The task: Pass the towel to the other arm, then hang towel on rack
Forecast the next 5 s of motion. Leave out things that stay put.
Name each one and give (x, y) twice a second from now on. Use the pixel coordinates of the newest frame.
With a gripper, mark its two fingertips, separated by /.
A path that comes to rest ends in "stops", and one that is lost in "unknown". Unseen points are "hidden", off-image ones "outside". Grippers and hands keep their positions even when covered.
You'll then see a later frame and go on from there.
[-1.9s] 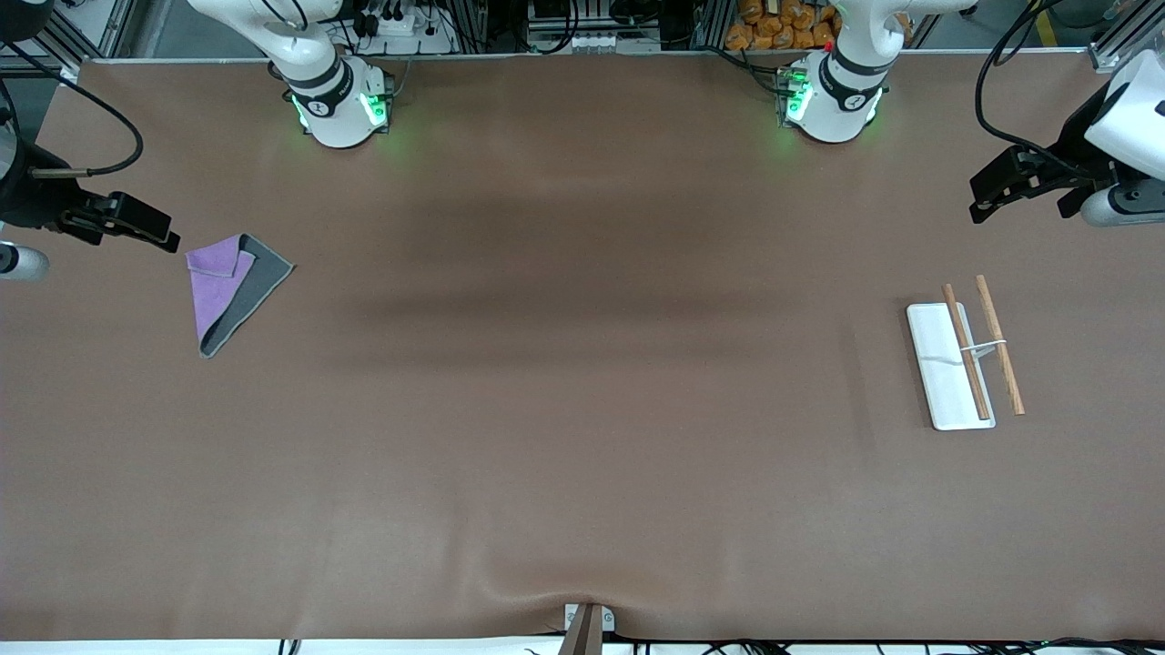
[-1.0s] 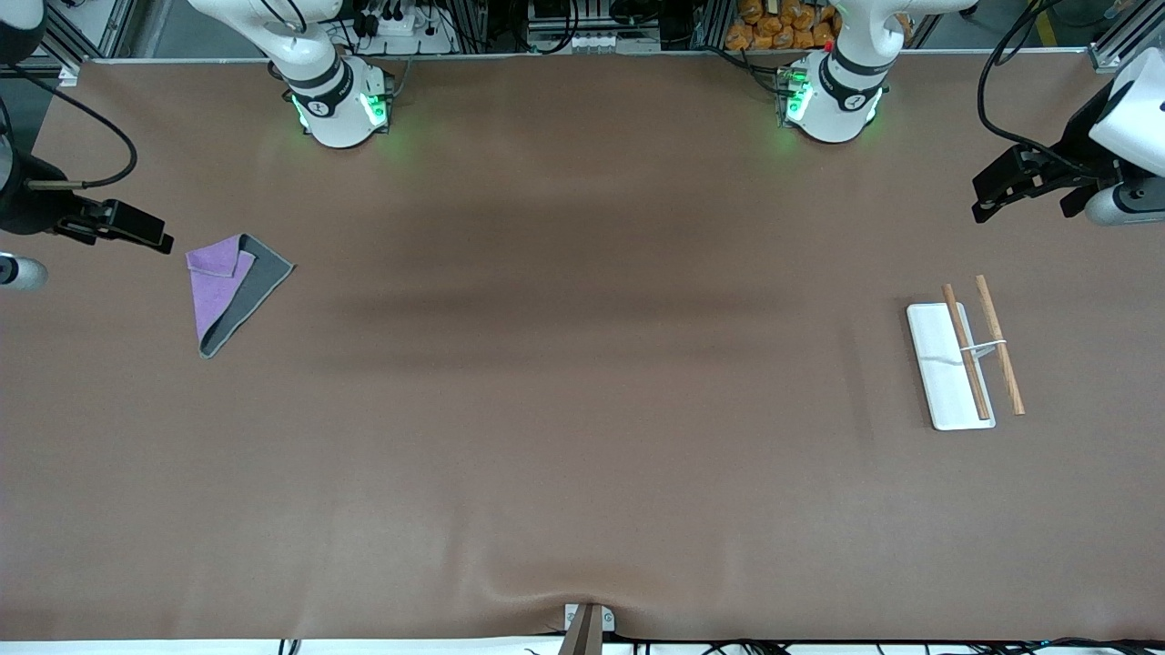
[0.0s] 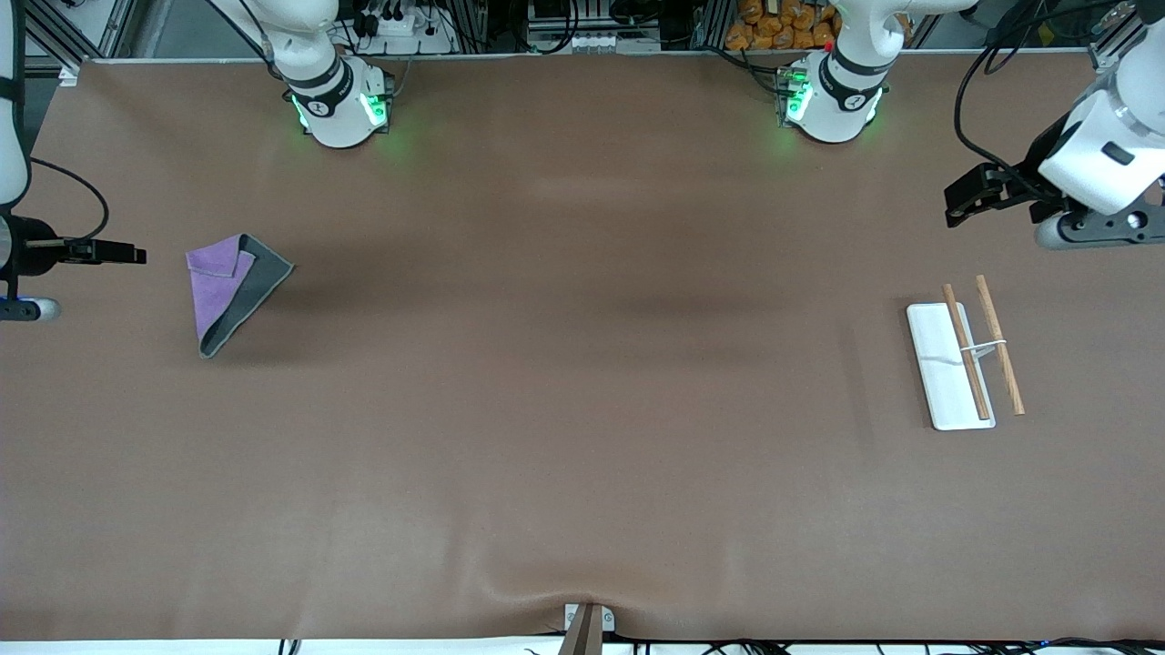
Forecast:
purple and grey towel: (233, 287) (233, 287) (233, 287) (233, 287) (233, 287) (233, 287) (233, 287) (231, 283) (241, 265) (318, 240) (396, 221)
robot's left gripper: (951, 221)/(1028, 216) (939, 228)/(1015, 223) (931, 231)/(1006, 228) (926, 237)/(1000, 234) (926, 237)/(999, 234) (925, 237)/(998, 234) (924, 238)/(998, 235) (909, 234)/(980, 234) (883, 223)/(957, 227) (818, 214)/(889, 211) (760, 213)/(826, 197)
robot's right gripper: (88, 258)/(141, 259) (115, 264)/(161, 258) (136, 263)/(174, 253) (169, 270)/(200, 259) (178, 267)/(199, 258) (187, 265)/(193, 262) (192, 263)/(193, 262) (183, 249)/(183, 249) (209, 227)/(210, 227) (272, 204)/(272, 204) (359, 197)/(359, 197)

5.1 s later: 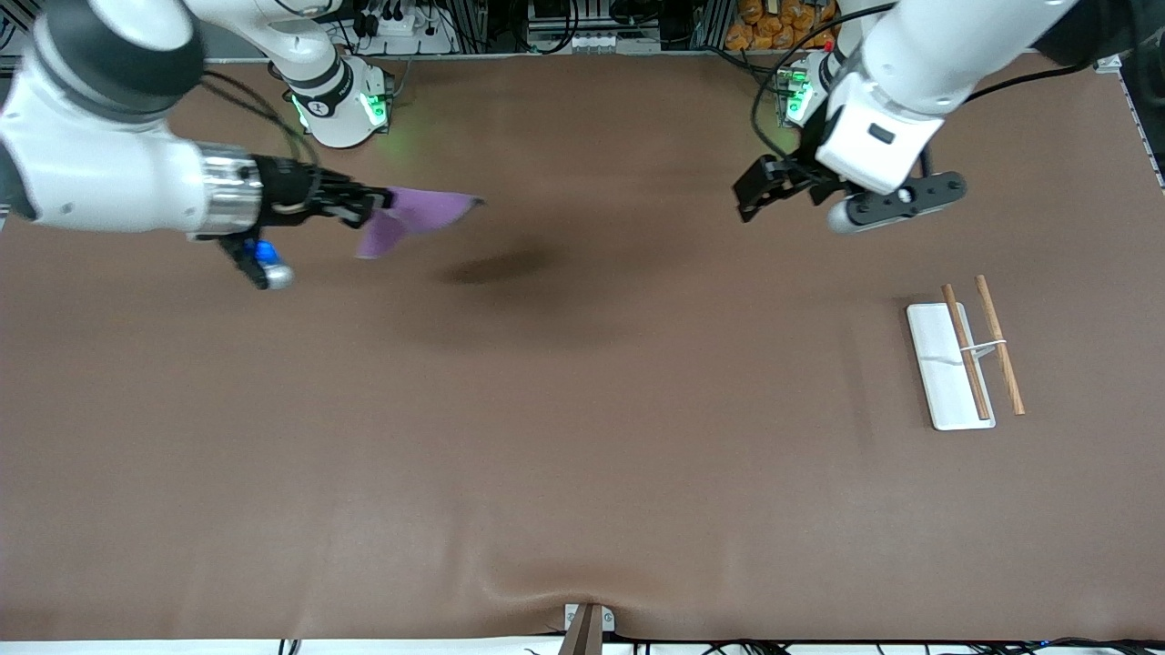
purple and grey towel: (415, 217) (533, 242) (558, 246) (562, 237) (561, 239) (558, 241) (559, 245) (599, 268) (674, 307) (787, 326) (889, 342)
robot's left gripper: (742, 216)/(807, 199) (644, 234)/(700, 205) (588, 242)/(629, 200) (599, 253)/(636, 207) (587, 261)/(616, 212) (584, 260)/(606, 224) (592, 252)/(596, 244) (595, 249)/(596, 248) (687, 272)/(688, 270) (823, 295)/(825, 295) (926, 326)/(928, 326)
robot's right gripper: (393, 199)/(394, 199) (495, 200)/(495, 201) (528, 201)/(529, 202) (540, 206)/(541, 206) (540, 206)/(541, 206) (540, 206)/(541, 206) (540, 206)/(541, 206) (539, 203)/(542, 211) (513, 192)/(531, 239) (391, 235)/(415, 276) (266, 264)/(314, 281)

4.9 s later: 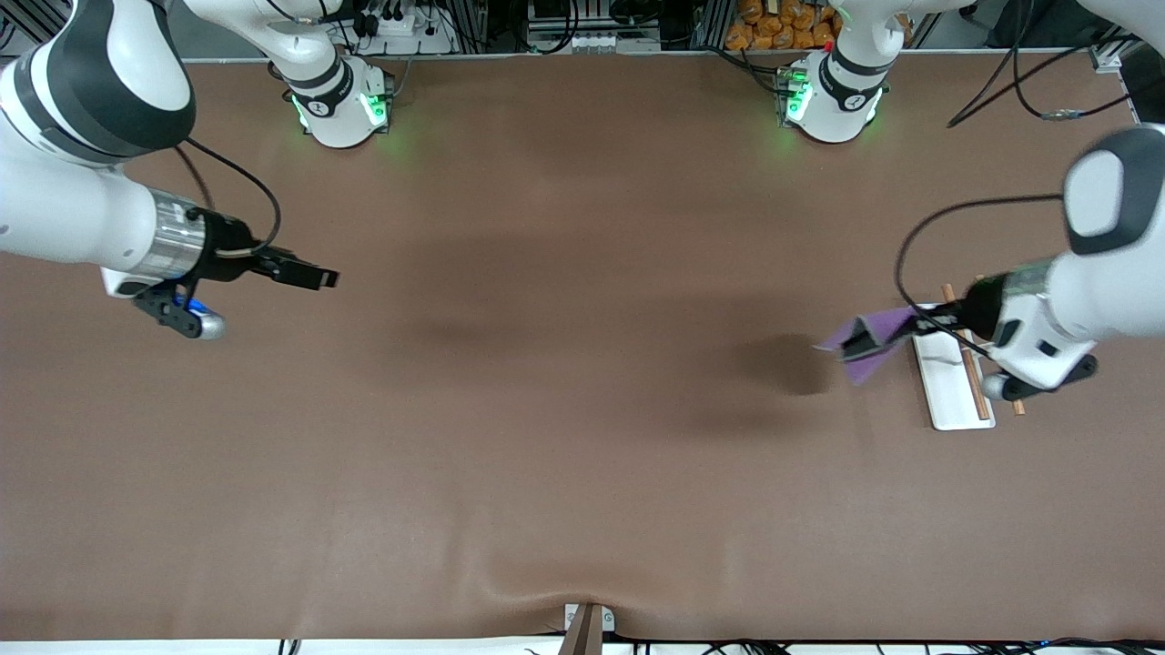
purple and grey towel: (874, 340) (938, 345) (970, 342) (990, 340) (984, 342) (978, 344) stops
robot's left gripper: (907, 321)/(909, 321) (982, 331)/(983, 330) (1039, 323)/(1041, 323) (1078, 324)/(1079, 324) (1072, 333)/(1073, 333) (1065, 337)/(1078, 342) (1089, 321)/(1130, 339) (1081, 302)/(1136, 316) (1050, 274)/(1121, 282) (1019, 263)/(1100, 275) (994, 253)/(1076, 260)
robot's right gripper: (292, 260)/(335, 280) (176, 256)/(238, 259) (112, 223)/(181, 225) (90, 233)/(161, 237) (77, 246)/(149, 250) (76, 246)/(149, 250) (86, 247)/(159, 250) (98, 248)/(172, 248) stops

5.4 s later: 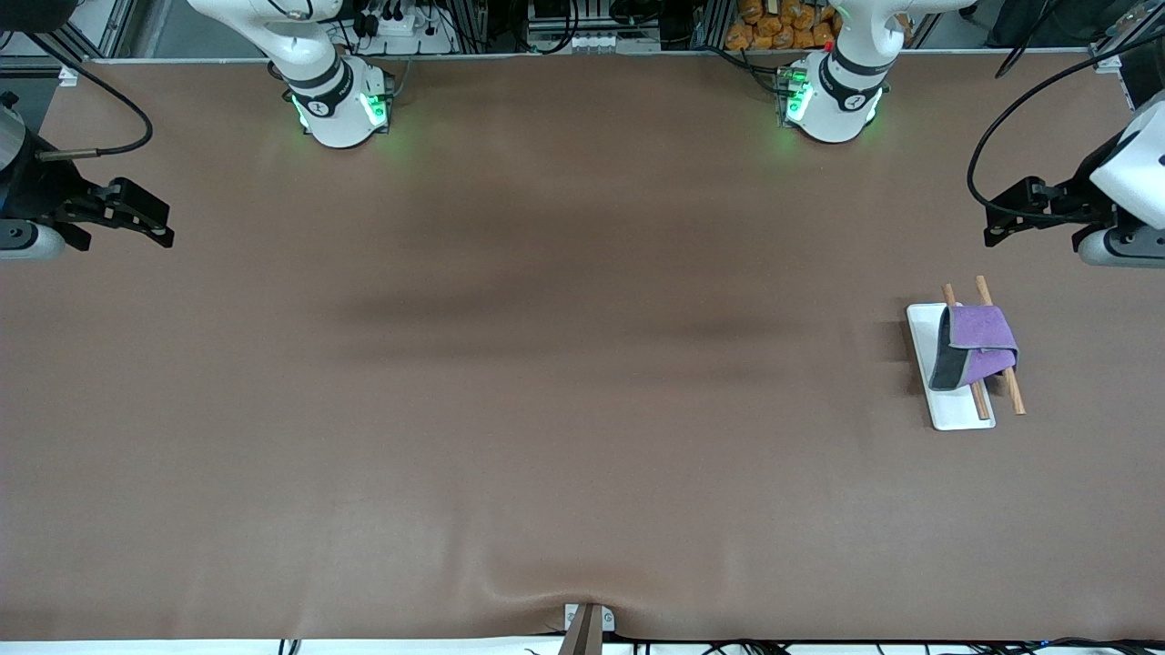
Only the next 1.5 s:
robot's left gripper: (990, 241)/(1072, 245) (988, 212)/(1068, 212) (989, 206)/(1068, 202) (995, 206)/(1074, 199)

